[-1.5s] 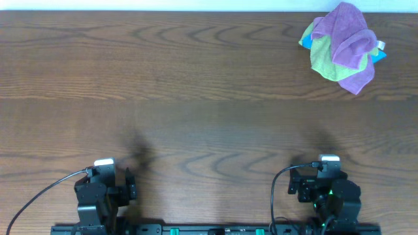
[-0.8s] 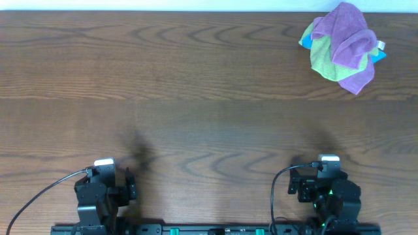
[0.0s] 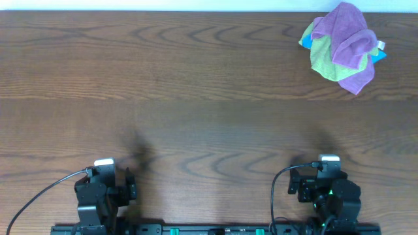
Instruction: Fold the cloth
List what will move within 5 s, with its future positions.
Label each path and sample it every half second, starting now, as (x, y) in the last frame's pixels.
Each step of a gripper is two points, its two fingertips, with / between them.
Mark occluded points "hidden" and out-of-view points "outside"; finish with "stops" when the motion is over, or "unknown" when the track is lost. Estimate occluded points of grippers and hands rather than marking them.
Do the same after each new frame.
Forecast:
purple cloth: (348, 34) (348, 34) (348, 34) (348, 34) (348, 34) (348, 34) (348, 34) (322, 52) (259, 97) (209, 120) (216, 102)
robot's right gripper: (292, 166)/(325, 166) (298, 157)/(333, 161) (319, 85)/(354, 95) (340, 31)/(373, 46) (339, 24)/(365, 39) (337, 31)/(353, 48) (346, 37)/(346, 37) (336, 41)/(336, 41) (265, 81)/(265, 81) (210, 105)/(210, 105) (243, 79)/(272, 75)

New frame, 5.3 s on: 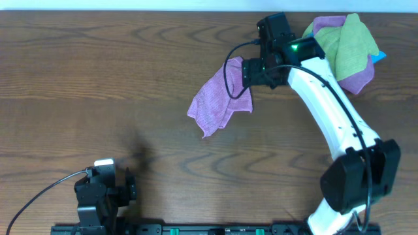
purple cloth: (221, 97) (221, 97) (221, 97) (222, 99) (225, 104) (228, 110) stops
robot's left gripper: (93, 174)/(127, 170) (106, 166)/(139, 166) (131, 166)/(159, 171) (132, 160)/(159, 162) (141, 152)/(162, 148) (154, 150)/(167, 136) (179, 142)/(193, 130) (192, 141)/(204, 129) (198, 142)/(210, 129) (200, 141)/(212, 129) (202, 139)/(211, 131)
robot's right gripper: (246, 78)/(274, 78) (242, 102)/(261, 104) (242, 100)/(258, 103) (250, 107)/(250, 107) (254, 112)/(254, 112) (257, 116)/(257, 116) stops

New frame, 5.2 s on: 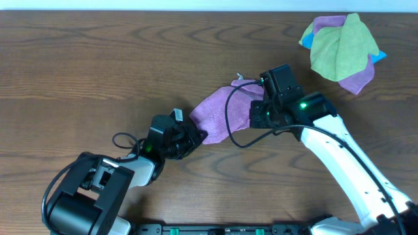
purple cloth: (229, 111) (229, 98) (224, 84) (221, 67) (213, 55) (216, 71) (218, 88) (220, 106) (221, 125) (219, 120) (215, 113)
robot's left gripper: (206, 135)/(207, 134) (202, 92)/(202, 92) (187, 48)/(187, 48) (176, 43)/(176, 43) (177, 12)/(177, 11) (182, 38)/(182, 38) (184, 88)/(184, 87) (179, 116)/(180, 115) (180, 152)/(180, 152) (181, 142)/(182, 141) (180, 110)/(180, 110)
robot's right gripper: (257, 116)/(257, 116) (264, 109)/(264, 109) (271, 90)/(271, 90) (266, 63)/(266, 63) (266, 38)/(266, 38) (273, 56)/(273, 56) (271, 87)/(271, 87) (263, 126)/(263, 126) (267, 156)/(267, 156) (263, 145)/(263, 145) (257, 117)/(257, 117)

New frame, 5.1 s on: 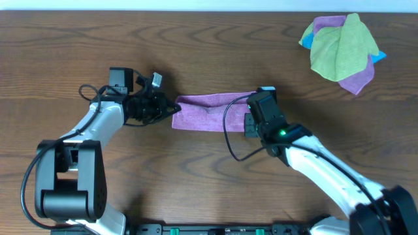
purple cloth: (215, 112) (213, 108) (214, 108) (215, 108) (215, 109) (218, 109) (218, 109) (218, 109) (218, 108) (217, 105) (216, 103)
robot's left gripper: (180, 108)/(180, 107) (175, 96)/(175, 96) (177, 97)/(177, 97) (169, 100)/(181, 92) (164, 90)/(175, 84) (190, 94)/(190, 94) (188, 106)/(188, 105) (185, 107)/(185, 107) (184, 109)/(185, 109) stops
robot's right gripper: (256, 116)/(256, 116) (258, 104)/(258, 104) (256, 106)/(257, 106) (254, 111)/(268, 110) (255, 103)/(281, 104) (261, 113)/(285, 126) (254, 129)/(271, 145) (253, 123)/(266, 138) (250, 109)/(260, 121) (249, 102)/(254, 106) (249, 101)/(249, 101)

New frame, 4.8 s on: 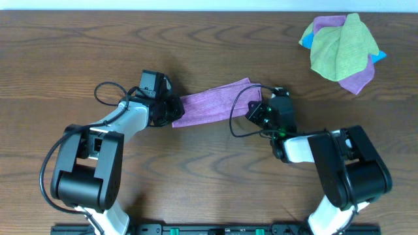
purple cloth: (216, 104) (214, 102) (207, 103) (199, 105) (191, 107) (188, 108) stops
robot's left gripper: (184, 112)/(184, 112) (184, 112)/(184, 112) (184, 112)/(184, 112) (184, 112)/(184, 112) (176, 112)/(177, 112) (169, 107)/(170, 107) (159, 111)/(160, 111) (143, 109)/(143, 109) (136, 106)/(136, 105) (130, 105)/(142, 99) (131, 109)/(153, 97)
robot's right gripper: (250, 103)/(250, 103) (245, 90)/(245, 90) (219, 92)/(219, 92) (200, 99)/(200, 99) (197, 102)/(197, 102) (191, 109)/(191, 109) (182, 106)/(182, 106) (165, 118)/(176, 114) (158, 130)/(174, 123) (155, 131)/(180, 120) (187, 123)/(214, 113)

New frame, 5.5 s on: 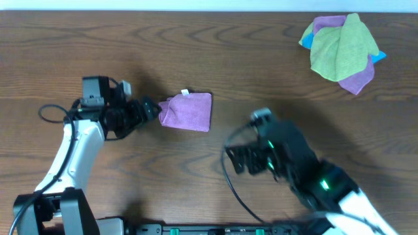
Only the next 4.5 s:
purple cloth: (187, 111) (187, 111) (187, 111) (187, 111) (200, 106) (201, 103) (184, 82) (171, 51) (159, 30) (149, 38)
robot's left gripper: (140, 123)/(161, 110) (148, 127)/(166, 113) (160, 125)/(177, 112) (163, 122)/(179, 107) (179, 119)/(186, 113) (189, 115)/(189, 115) (179, 95)/(179, 95) (161, 48)/(161, 48) (152, 29)/(152, 28) (137, 40)/(137, 40)
robot's right gripper: (229, 152)/(258, 142) (255, 168)/(283, 165) (258, 165)/(287, 163) stops

